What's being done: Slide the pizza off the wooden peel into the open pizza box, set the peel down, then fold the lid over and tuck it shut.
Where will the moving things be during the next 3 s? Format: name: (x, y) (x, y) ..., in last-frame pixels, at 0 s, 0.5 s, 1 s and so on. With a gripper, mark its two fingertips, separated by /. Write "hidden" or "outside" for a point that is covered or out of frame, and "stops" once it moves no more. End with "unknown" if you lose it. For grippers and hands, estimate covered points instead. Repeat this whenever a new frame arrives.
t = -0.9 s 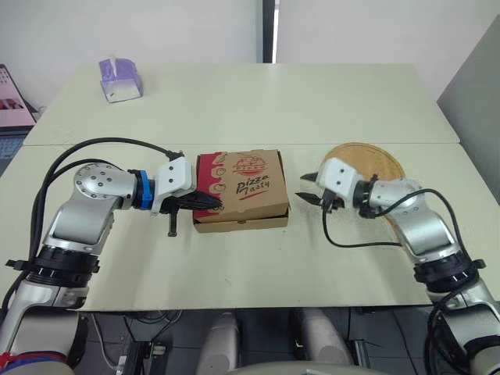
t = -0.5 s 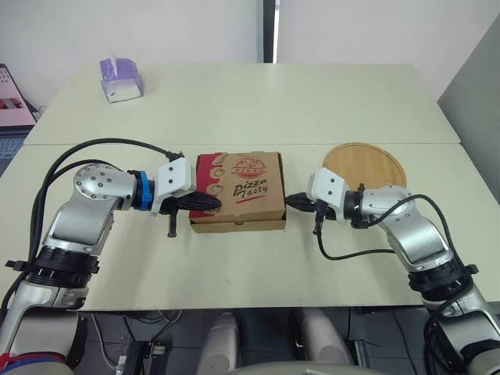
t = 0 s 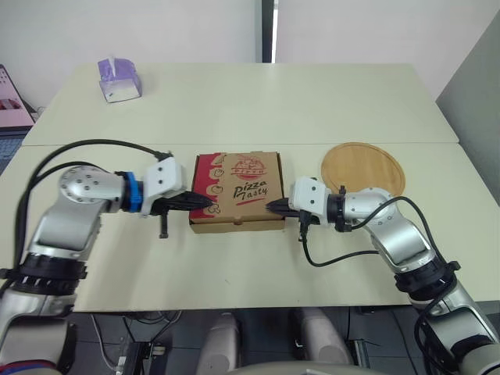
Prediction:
left gripper: (213, 202)/(212, 205) (200, 193)/(198, 196) (199, 196)/(197, 199) (182, 197)/(180, 200) (196, 207)/(195, 210) (185, 213)/(184, 216) (123, 231)/(121, 234)
right gripper: (266, 205)/(266, 207) (265, 207)/(265, 209) (266, 196)/(266, 198) (290, 180)/(290, 182) (287, 210)/(287, 213) (307, 212)/(307, 215) (389, 200)/(389, 202)

